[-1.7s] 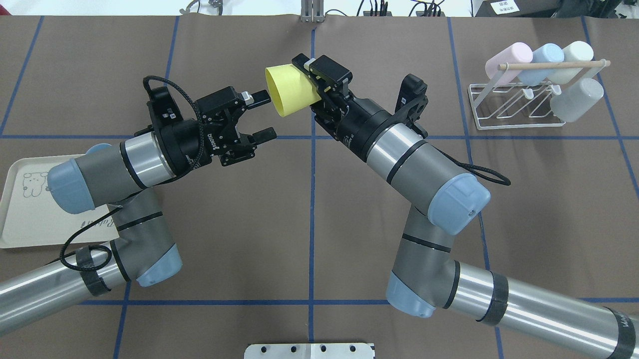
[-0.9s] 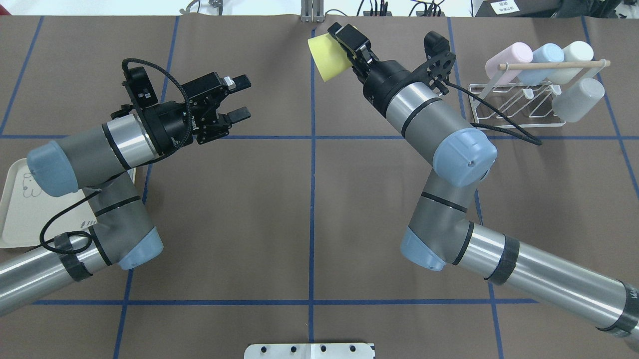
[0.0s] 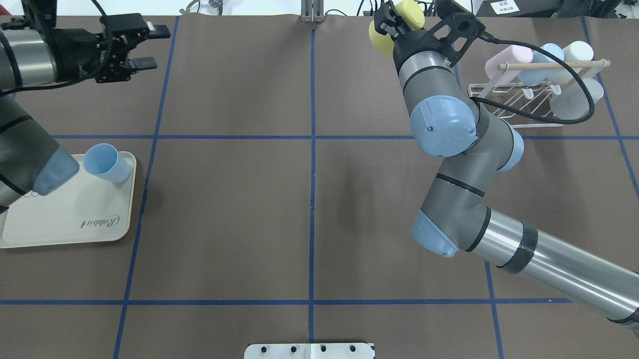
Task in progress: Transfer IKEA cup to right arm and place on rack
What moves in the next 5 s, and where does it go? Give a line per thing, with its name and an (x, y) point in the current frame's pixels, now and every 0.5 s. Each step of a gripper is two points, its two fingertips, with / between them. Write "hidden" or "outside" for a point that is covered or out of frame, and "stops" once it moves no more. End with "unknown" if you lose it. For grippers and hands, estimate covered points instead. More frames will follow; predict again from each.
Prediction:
yellow cup: (395, 27) (457, 28) (519, 30) (555, 41) (559, 46) (561, 53) (563, 60) (564, 66) (565, 70) (564, 73) (560, 77)
robot's left gripper: (155, 61)/(167, 33) (81, 63)/(98, 41) (40, 69)/(60, 51) (31, 76)/(53, 61) (19, 89)/(45, 79) (4, 95)/(35, 91) outside/(28, 103) stops
robot's right gripper: (390, 7)/(415, 23) (438, 12)/(468, 21) (511, 15)/(546, 19) (547, 26)/(584, 28) (551, 32)/(587, 33) (552, 38)/(588, 39) (554, 47)/(590, 48) (554, 53)/(589, 55) (556, 60)/(591, 61) (553, 62)/(588, 63) (550, 66)/(584, 66)

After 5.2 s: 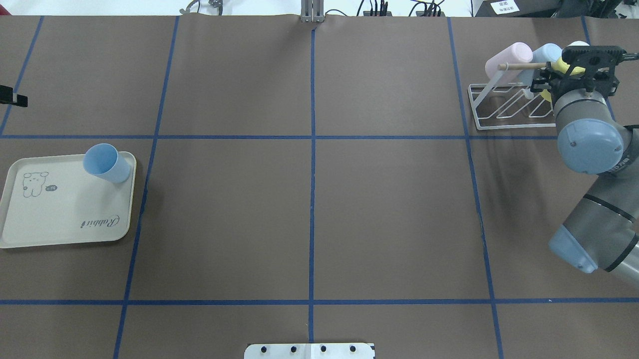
yellow cup: (559, 79) (547, 93) (542, 99) (544, 99) (545, 99) hidden hidden hidden hidden hidden (545, 99)
light blue cup: (108, 163) (108, 163) (108, 163) (108, 163) (108, 163) (108, 163) (108, 163) (107, 162) (107, 162) (104, 162) (91, 138)
robot's left gripper: outside/(26, 102) outside/(25, 102) outside/(29, 105) (5, 126)/(42, 123) (28, 145)/(65, 144) (47, 150)/(84, 150) (59, 155)/(96, 155) (67, 158)/(103, 158) (79, 161)/(102, 161) (89, 161)/(92, 161) (69, 141)/(70, 141)
robot's right gripper: (549, 66)/(584, 67) (543, 66)/(589, 67) (542, 49)/(590, 52) (542, 23)/(587, 38) (529, 6)/(557, 32) (502, 15)/(518, 46) (490, 25)/(504, 56) (485, 28)/(500, 59) (483, 30)/(498, 60) (479, 34)/(493, 64) (463, 38)/(478, 68)

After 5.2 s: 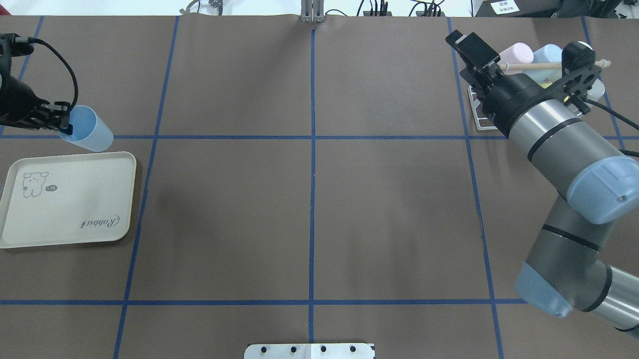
light blue cup: (87, 129) (124, 83) (153, 53) (172, 40) (218, 44) (245, 25) (236, 20) (241, 33) (251, 44) (268, 60) (281, 71)
robot's left gripper: (70, 129)/(71, 129) (106, 89)/(107, 89) (135, 65)/(136, 64) (157, 55)/(157, 55) (215, 67)/(215, 66) (243, 46)/(243, 45) (235, 44)/(235, 43) (240, 55)/(240, 54) (249, 65)/(249, 63) (265, 82)/(265, 81) (278, 89)/(277, 88)
robot's right gripper: (449, 37)/(461, 69) (398, 36)/(405, 75) (368, 38)/(370, 82) (349, 50)/(349, 94) (338, 65)/(339, 108) (317, 67)/(321, 108) (311, 65)/(314, 107) (311, 69)/(316, 110) stops

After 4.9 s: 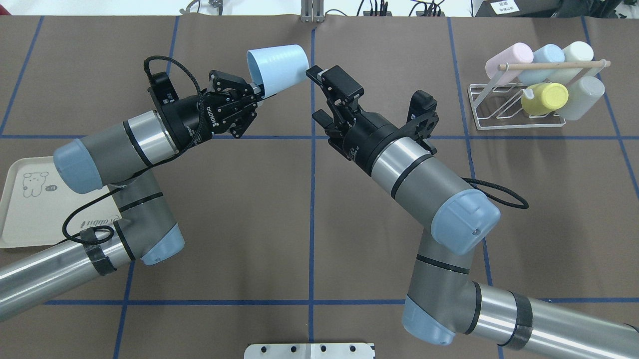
light blue cup: (280, 69) (287, 77) (292, 81) (300, 91) (307, 101) (313, 110) (313, 110) (312, 110) (313, 107) (324, 93) (343, 74)
robot's left gripper: (274, 87)/(274, 87) (283, 94)/(283, 93) (289, 98)/(289, 97) (294, 105)/(294, 104) (302, 118)/(302, 117) (307, 125)/(307, 125) (308, 126)/(308, 125) (307, 128)/(306, 118) (299, 140)/(294, 105) (284, 121)/(278, 84) (255, 94)/(258, 62)
robot's right gripper: (311, 72)/(316, 111) (311, 71)/(316, 111) (311, 73)/(316, 112) (311, 73)/(316, 112) (311, 73)/(317, 112) (311, 74)/(317, 113) (311, 74)/(316, 111) (310, 78)/(313, 106) (312, 76)/(314, 104) (320, 63)/(323, 91) (339, 43)/(350, 68)

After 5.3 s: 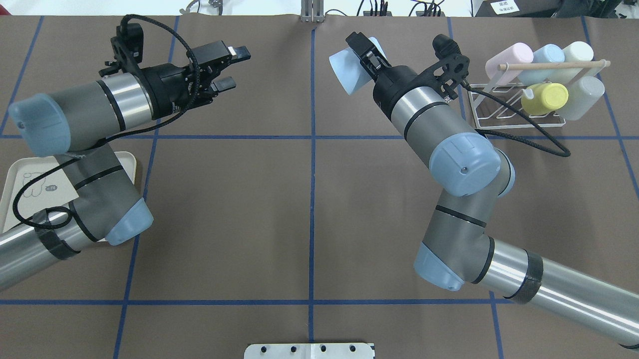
light blue cup: (357, 65) (396, 46) (434, 30) (486, 45) hidden hidden hidden hidden hidden hidden hidden
robot's left gripper: (234, 80)/(247, 53) (185, 65)/(216, 49) (133, 63)/(173, 53) (90, 71)/(135, 70) (80, 82)/(126, 82) stops
robot's right gripper: (352, 38)/(368, 60) (385, 23)/(407, 41) (431, 9)/(460, 23) (485, 23)/(517, 31) (510, 34)/(543, 41) (517, 38)/(551, 44) (519, 44)/(552, 49) (524, 54)/(557, 60) (524, 59)/(557, 65) (523, 64)/(555, 69) (521, 65)/(553, 70)

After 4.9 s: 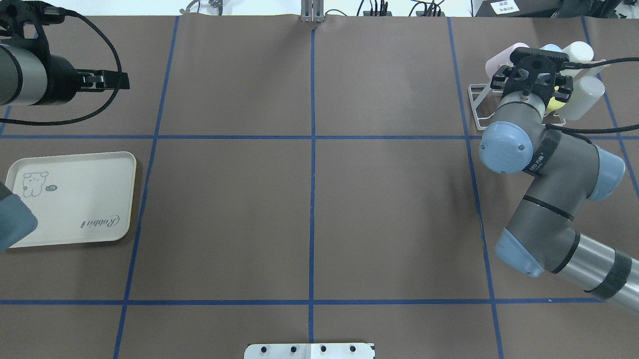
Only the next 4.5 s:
robot's left gripper: (80, 83)/(126, 83) (80, 83)/(125, 83) (80, 83)/(125, 83) (80, 83)/(125, 83) (80, 83)/(126, 83) (78, 81)/(123, 81) (47, 67)/(95, 70) outside/(26, 59) outside outside
robot's right gripper: (522, 65)/(554, 70) (520, 66)/(552, 71) (519, 67)/(551, 71) (517, 68)/(549, 72) (510, 68)/(555, 73) (509, 56)/(556, 61) (520, 31)/(571, 38) (563, 23)/(620, 20) (618, 50)/outside outside

